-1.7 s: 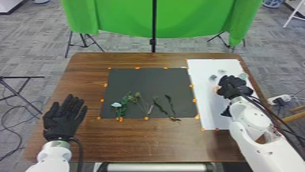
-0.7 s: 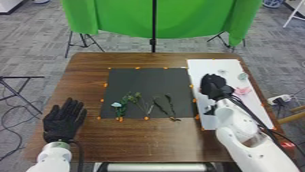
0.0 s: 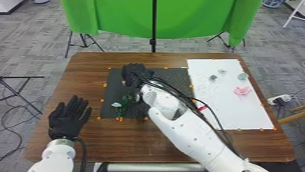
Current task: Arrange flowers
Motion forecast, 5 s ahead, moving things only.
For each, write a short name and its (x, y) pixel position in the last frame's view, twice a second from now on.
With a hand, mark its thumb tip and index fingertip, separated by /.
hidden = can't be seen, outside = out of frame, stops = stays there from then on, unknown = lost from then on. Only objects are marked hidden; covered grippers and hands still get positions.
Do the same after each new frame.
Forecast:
peach flower: (126, 83) (126, 85) (125, 88) (131, 89) stops
large pink flower: (243, 91) (243, 91) (243, 91) (243, 91) (243, 91) hidden hidden hidden hidden hidden (133, 91)
right robot hand: (128, 85)/(124, 79) (127, 88)/(124, 81) (127, 91)/(123, 84) (129, 91)/(126, 84) (135, 71)/(131, 63) (173, 80)/(171, 72) (211, 88)/(211, 80) (233, 95)/(234, 87) (194, 94)/(193, 86) (155, 94)/(152, 86) (132, 97)/(128, 88)

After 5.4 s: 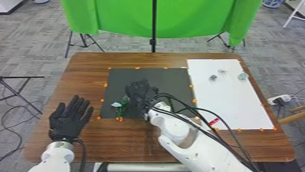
slate blue flower: (213, 77) (213, 77) (213, 77) (213, 77) (213, 77) hidden hidden (142, 92) (144, 95) (145, 98) (145, 98)
right robot hand: (133, 101)/(128, 93) (145, 94)/(141, 84) (156, 87)/(154, 76) (190, 77)/(191, 67) (210, 79)/(213, 71) (196, 85)/(197, 77) (167, 91)/(166, 82) (143, 95)/(141, 87) (146, 97)/(143, 87) (148, 99)/(145, 88) (172, 95)/(171, 85)

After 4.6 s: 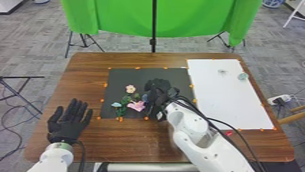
mint green flower: (243, 76) hidden hidden hidden hidden hidden hidden (167, 99) (167, 100) stops
right robot hand: (149, 99)/(146, 88) (178, 93)/(177, 84) (207, 88)/(208, 79) (236, 83)/(239, 75) (217, 81)/(217, 73) (190, 85)/(186, 77) (165, 97)/(158, 86) (169, 95)/(162, 84) (185, 81)/(182, 68) (202, 67)/(201, 52) (222, 71)/(222, 62)

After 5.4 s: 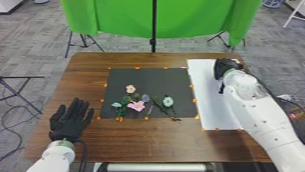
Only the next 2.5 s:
left robot hand: (92, 109)/(88, 102) (92, 109)/(88, 103) (95, 108)/(90, 101) (97, 107)/(92, 100) (93, 104)/(88, 98) (75, 90)/(69, 84)
right robot hand: (216, 78)/(216, 69) (198, 82)/(197, 75) (181, 98)/(180, 90) (180, 102)/(180, 93) (183, 94)/(184, 82) (207, 67)/(209, 55)

